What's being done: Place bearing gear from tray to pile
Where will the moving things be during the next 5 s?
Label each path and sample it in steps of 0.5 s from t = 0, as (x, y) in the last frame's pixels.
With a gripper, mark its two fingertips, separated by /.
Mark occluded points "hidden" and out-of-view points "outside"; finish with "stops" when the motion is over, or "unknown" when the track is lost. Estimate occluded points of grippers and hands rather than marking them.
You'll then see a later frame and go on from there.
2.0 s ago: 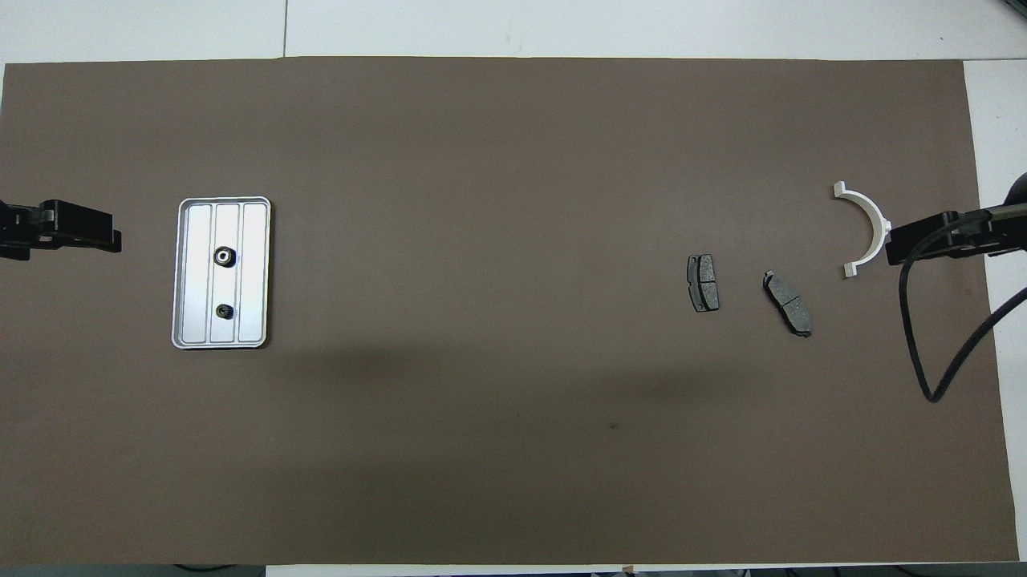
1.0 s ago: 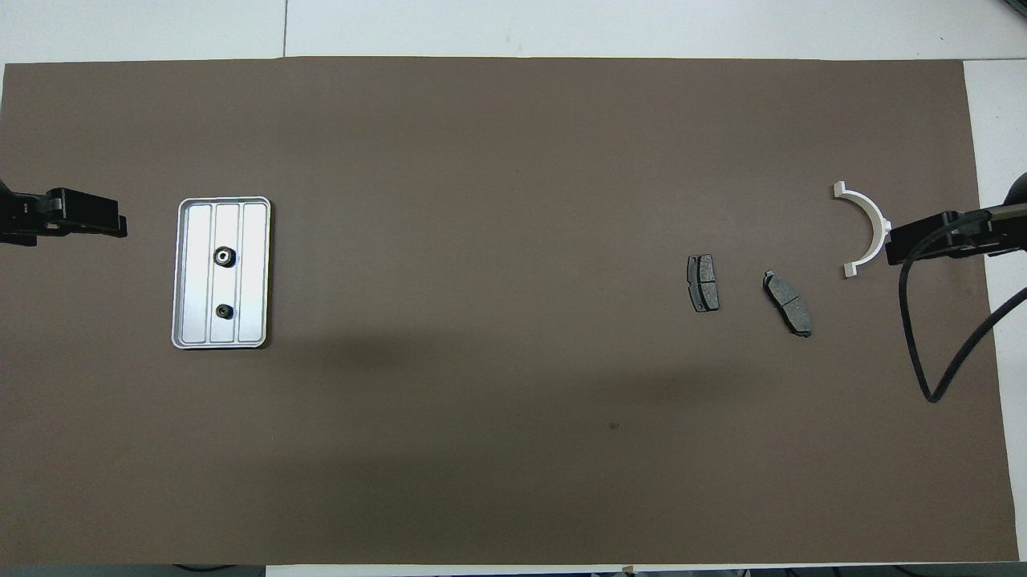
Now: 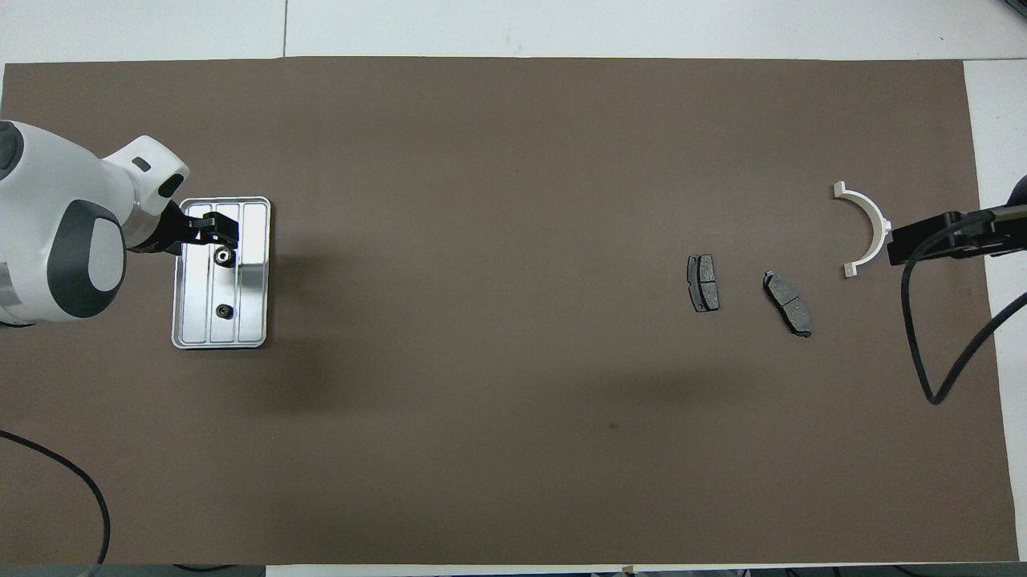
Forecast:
large black bearing gear: (225, 256) (225, 256) (225, 256) (225, 256) (269, 250) (393, 231) hidden (451, 277) stops
robot's left gripper: (230, 239)/(176, 246) (238, 251)/(192, 257) (239, 250)/(199, 256) (238, 250)/(205, 254) (244, 237)/(223, 241) (433, 229)/(412, 237) (459, 262)/(440, 269) (459, 269)/(438, 277) (441, 243)/(386, 264) (288, 276)/(230, 283) (242, 295)/(196, 298)
robot's right gripper: (991, 245)/(897, 253) (1001, 246)/(904, 254) (999, 248)/(903, 256) (946, 253)/(856, 265) (854, 249)/(776, 257) (799, 220)/(733, 226) (796, 217)/(731, 223) (797, 218)/(731, 223) (779, 223)/(713, 223) (657, 268)/(594, 251) (554, 291)/(496, 269)

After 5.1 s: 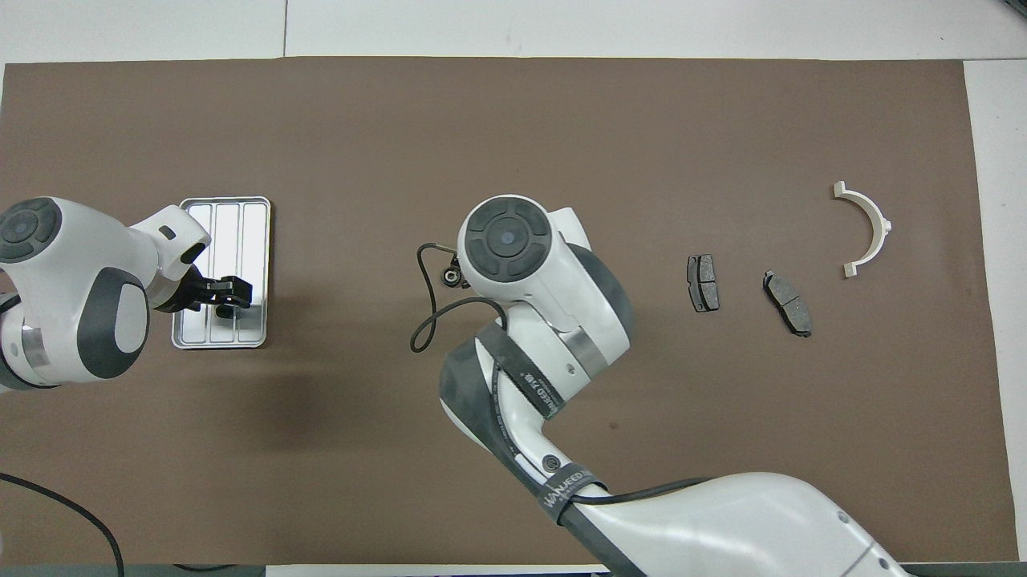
small black bearing gear: (225, 311) (225, 311) (225, 311) (225, 311) (225, 311) (204, 293) (204, 270) (304, 258) (393, 253) hidden hidden
robot's left gripper: (243, 298)/(196, 301) (241, 305)/(201, 309) (239, 305)/(204, 308) (239, 306)/(206, 309) (235, 308)/(213, 310) (221, 297)/(207, 298) (212, 265)/(197, 267) (294, 251)/(279, 254) (447, 254)/(433, 258) (448, 259)/(435, 263) (448, 264)/(432, 269)
robot's right gripper: (539, 292)/(482, 270) (495, 289)/(443, 267) (484, 291)/(433, 272) (478, 287)/(428, 267) (478, 290)/(431, 272) (462, 281)/(443, 274) (470, 279)/(451, 271) (622, 207)/(597, 207) (735, 177)/(712, 182) (742, 185)/(722, 190) (742, 185)/(722, 190)

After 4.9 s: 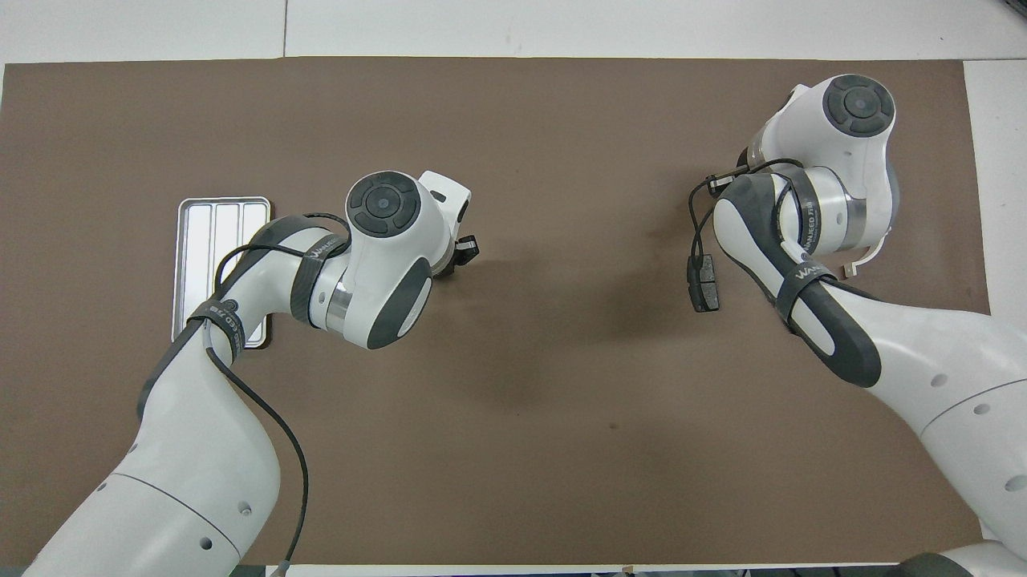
robot's left gripper: (447, 264)/(434, 268) (434, 236)/(387, 255) (245, 231)/(177, 251) (198, 254)/(126, 274) (160, 261)/(84, 281) (160, 259)/(84, 277) (131, 262)/(48, 279) stops
robot's right gripper: (742, 186)/(722, 191) (748, 186)/(711, 195) (666, 213)/(607, 212) (517, 292)/(461, 276) (489, 297)/(436, 281) (475, 286)/(424, 270) (469, 280)/(425, 266) (456, 271)/(443, 266) (472, 267)/(459, 263) (632, 189)/(616, 190) (687, 176)/(672, 178)

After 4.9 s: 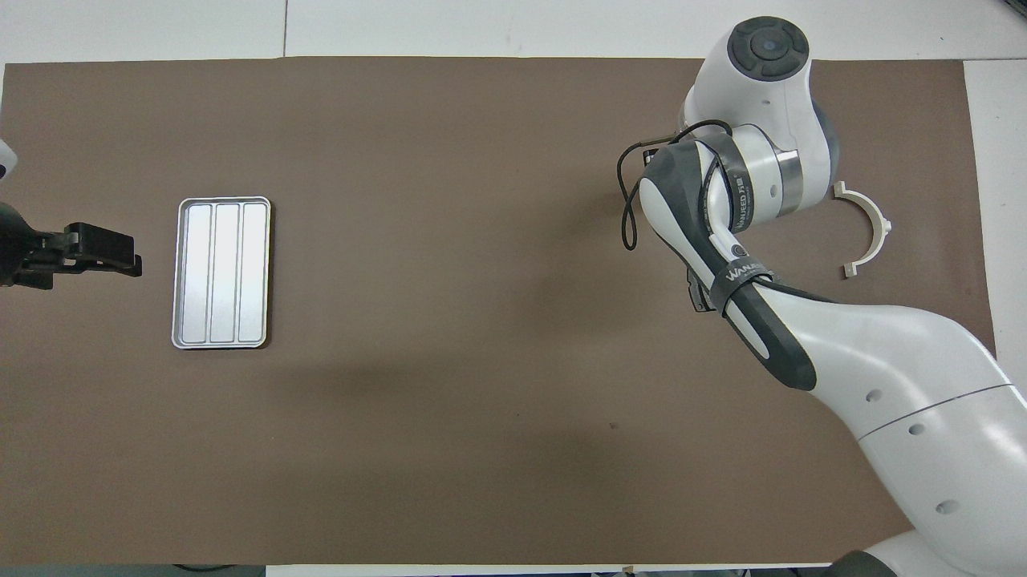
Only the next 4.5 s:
robot's right gripper: (686, 174)/(671, 176) (686, 184)/(672, 185) (685, 193)/(672, 193) (694, 193)/(662, 194) (711, 185)/(657, 188) (756, 166)/(697, 173) (892, 192)/(813, 208) (968, 266)/(875, 281) stops

